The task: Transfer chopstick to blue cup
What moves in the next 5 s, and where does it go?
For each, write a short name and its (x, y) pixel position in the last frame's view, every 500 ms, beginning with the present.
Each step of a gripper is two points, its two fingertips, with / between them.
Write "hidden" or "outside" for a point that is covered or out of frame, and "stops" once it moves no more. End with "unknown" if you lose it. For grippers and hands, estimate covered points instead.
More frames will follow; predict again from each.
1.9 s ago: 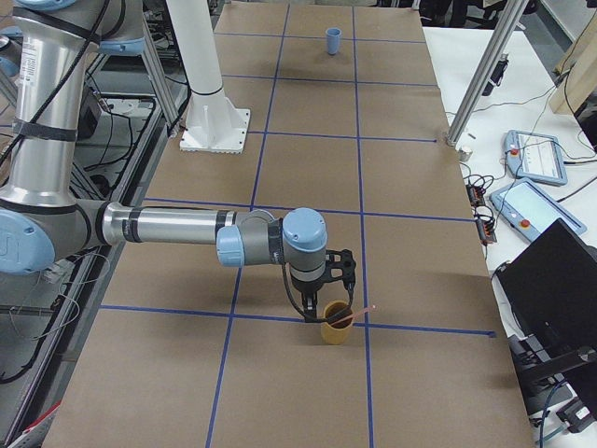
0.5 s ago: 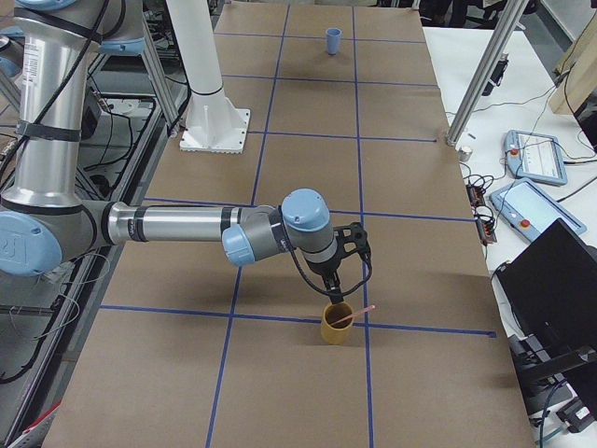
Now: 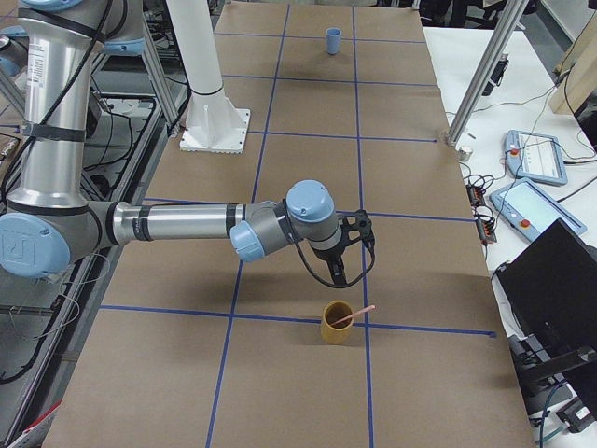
blue cup: (333, 41) (333, 41) (333, 41) (333, 41) (333, 41) (336, 41) (345, 40) (350, 60) (345, 83) (333, 103) (322, 123)
robot's left gripper: outside (349, 8)/(346, 15) (339, 21)/(337, 29) (335, 29)/(332, 37) (333, 40)/(333, 41) (333, 40)/(333, 41) (340, 38)/(340, 38) (352, 54)/(352, 55) (339, 86)/(340, 86) (324, 116)/(324, 117) (320, 121)/(320, 122)
robot's right gripper: (334, 251)/(343, 282) (342, 229)/(345, 256) stops

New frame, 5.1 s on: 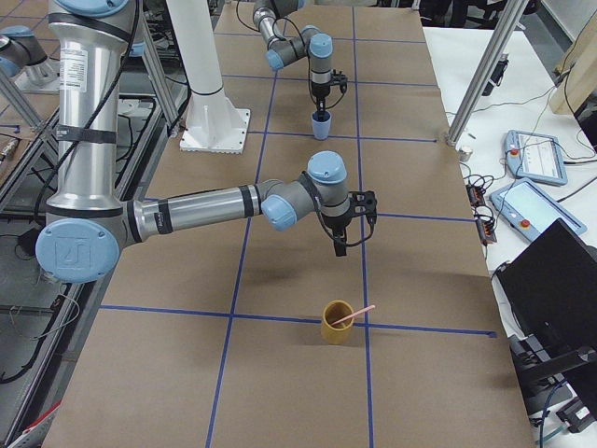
pink chopstick: (353, 315) (353, 315) (353, 315) (353, 315) (353, 315) (353, 315) (352, 316) (352, 316) (352, 316) (349, 308) (352, 300)
robot's left gripper: (320, 121)/(320, 122) (323, 110)/(323, 117) (344, 72)/(343, 82) (373, 28)/(368, 37) outside/(370, 0) outside outside stops
robot's right gripper: (342, 228)/(343, 254) (342, 228)/(344, 254) (342, 229)/(343, 255) (340, 234)/(343, 261) (343, 258)/(347, 288) (351, 287)/(355, 319) (365, 304)/(370, 335) (372, 300)/(375, 328) (373, 299)/(376, 321) (376, 298)/(376, 301) (380, 289)/(380, 292)

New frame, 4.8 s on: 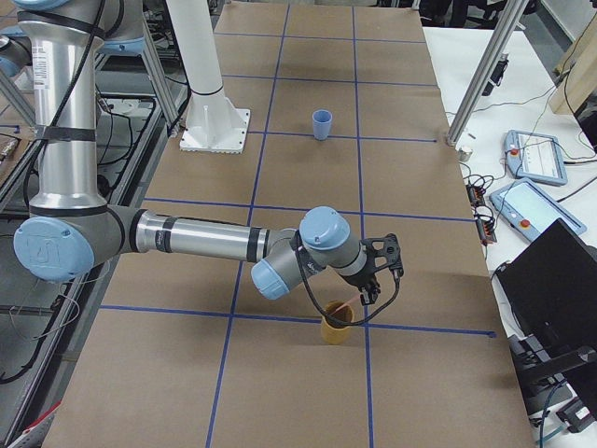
pink chopstick: (348, 303) (358, 296) (366, 269) (368, 209) (363, 161) (350, 128) (339, 104) (333, 111) (328, 117) (324, 121) (324, 122)
robot's right gripper: (377, 289)/(377, 292) (386, 292)/(386, 295) (407, 256)/(408, 259) (410, 202)/(410, 205) (394, 147)/(394, 149) (371, 109)/(370, 110) (356, 98)/(354, 100) (346, 105)/(345, 106) (340, 109)/(338, 110) (345, 101)/(336, 110) (368, 105)/(360, 119)

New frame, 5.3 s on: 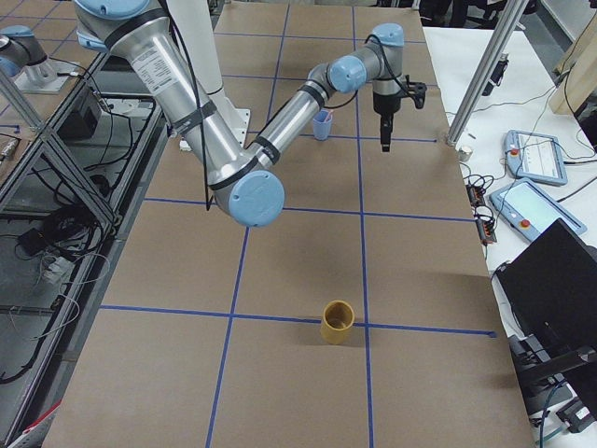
robot's right gripper: (388, 137)/(386, 154) (384, 215)/(390, 240) (344, 267)/(349, 297) (324, 284)/(327, 316) stops

